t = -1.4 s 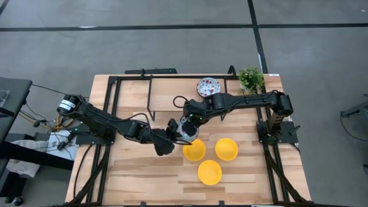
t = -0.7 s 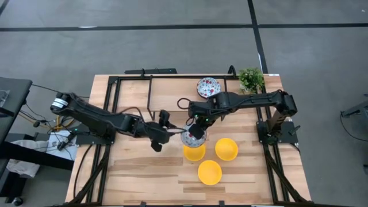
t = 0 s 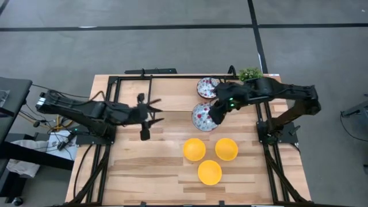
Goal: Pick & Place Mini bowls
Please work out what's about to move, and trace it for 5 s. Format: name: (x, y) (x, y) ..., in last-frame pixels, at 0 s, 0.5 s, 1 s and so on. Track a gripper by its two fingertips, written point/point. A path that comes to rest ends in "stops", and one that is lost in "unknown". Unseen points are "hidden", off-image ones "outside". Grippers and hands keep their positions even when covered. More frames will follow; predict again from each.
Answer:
floral patterned bowl: (205, 117) (205, 115) (204, 114) (203, 113) (206, 88) (209, 83) (209, 85) stops
robot's left gripper: (163, 112)/(164, 119) (160, 109)/(161, 115) (160, 109)/(161, 115) (157, 110)/(157, 116) (148, 100)/(149, 105) (148, 97)/(149, 102) stops
robot's right gripper: (211, 108)/(211, 108) (204, 120)/(204, 120) (202, 134)/(202, 134) (206, 104)/(206, 104) (213, 82)/(213, 82) (216, 76)/(216, 76) (215, 81)/(215, 81) stops

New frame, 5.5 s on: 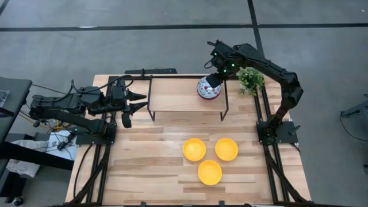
robot's right gripper: (215, 84)/(217, 82) (215, 84)/(219, 81) (215, 82)/(219, 79) (220, 77)/(223, 74) (218, 80)/(218, 80) (221, 83)/(221, 83) (219, 79)/(219, 79) (217, 63)/(217, 63) (225, 68)/(225, 68) (231, 65)/(231, 65) (233, 65)/(233, 65)

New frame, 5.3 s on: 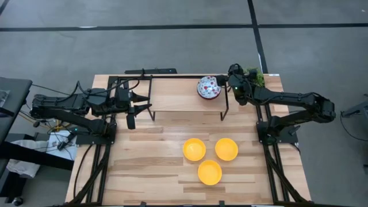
robot's left gripper: (151, 99)/(152, 104) (151, 99)/(152, 104) (151, 99)/(152, 104) (158, 117)/(157, 122) (176, 142)/(174, 147) (184, 154)/(183, 159) (185, 152)/(183, 157) (186, 151)/(183, 155) (185, 153)/(183, 157) (186, 153)/(184, 157) (184, 158)/(184, 158)
robot's right gripper: (233, 65)/(233, 65) (233, 65)/(233, 65) (226, 62)/(226, 62) (213, 101)/(213, 101) (216, 128)/(216, 128) (229, 146)/(229, 146) (235, 147)/(235, 147) stops

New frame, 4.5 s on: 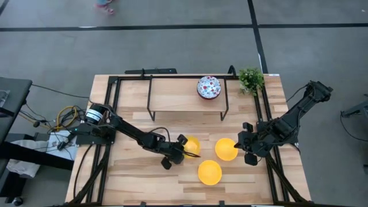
yellow bowl: (190, 147) (188, 148) (188, 142) (181, 118) (168, 90) (164, 84) (168, 91) (170, 93) (171, 99) (171, 93) (170, 91)
robot's left gripper: (186, 153)/(184, 157) (184, 158)/(184, 158) (186, 156)/(186, 156) (186, 131)/(186, 132) (177, 97)/(177, 97) (173, 92)/(173, 92) (170, 103)/(170, 103) (171, 106)/(170, 106) (170, 112)/(170, 112) (173, 105)/(172, 105) (172, 102)/(172, 102)
robot's right gripper: (235, 147)/(235, 147) (235, 147)/(235, 147) (235, 147)/(235, 147) (235, 147)/(235, 147) (234, 146)/(234, 146) (233, 145)/(233, 145) (226, 135)/(226, 135) (216, 124)/(216, 124) (210, 134)/(210, 134) stops

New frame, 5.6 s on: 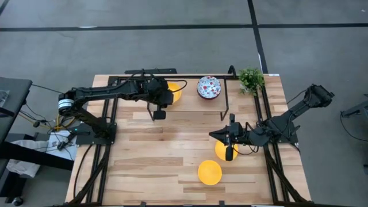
robot's left gripper: (172, 104)/(172, 104) (172, 103)/(172, 106) (171, 99)/(171, 105) (168, 94)/(169, 102) (166, 103)/(165, 112) (166, 112)/(165, 121) (166, 116)/(165, 125) (166, 125)/(165, 133) (168, 135)/(166, 144) stops
robot's right gripper: (209, 134)/(209, 134) (209, 134)/(209, 134) (209, 134)/(209, 134) (209, 134)/(209, 134) (209, 134)/(209, 134) (210, 143)/(210, 143) (225, 154)/(225, 154) (226, 155)/(226, 155) (230, 156)/(230, 156) stops

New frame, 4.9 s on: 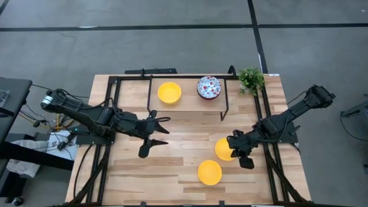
yellow bowl: (227, 149) (227, 149) (227, 149) (227, 149) (227, 149) (228, 149) (230, 148) (228, 147) (225, 146) (216, 143) (209, 141)
robot's left gripper: (170, 134)/(168, 143) (170, 134)/(168, 143) (170, 134)/(168, 143) (170, 134)/(168, 143) (170, 133)/(169, 142) (170, 133)/(169, 142) (171, 132)/(169, 142) (172, 132)/(171, 141) (183, 138)/(181, 147) (187, 133)/(186, 142) (188, 132)/(186, 140)
robot's right gripper: (231, 157)/(231, 157) (233, 157)/(232, 154) (235, 162)/(232, 155) (235, 162)/(233, 155) (235, 161)/(233, 156) (235, 160)/(234, 157) (234, 159)/(234, 158) (235, 158)/(235, 158) (231, 156)/(231, 156) (222, 155)/(222, 155) (213, 152)/(213, 152)

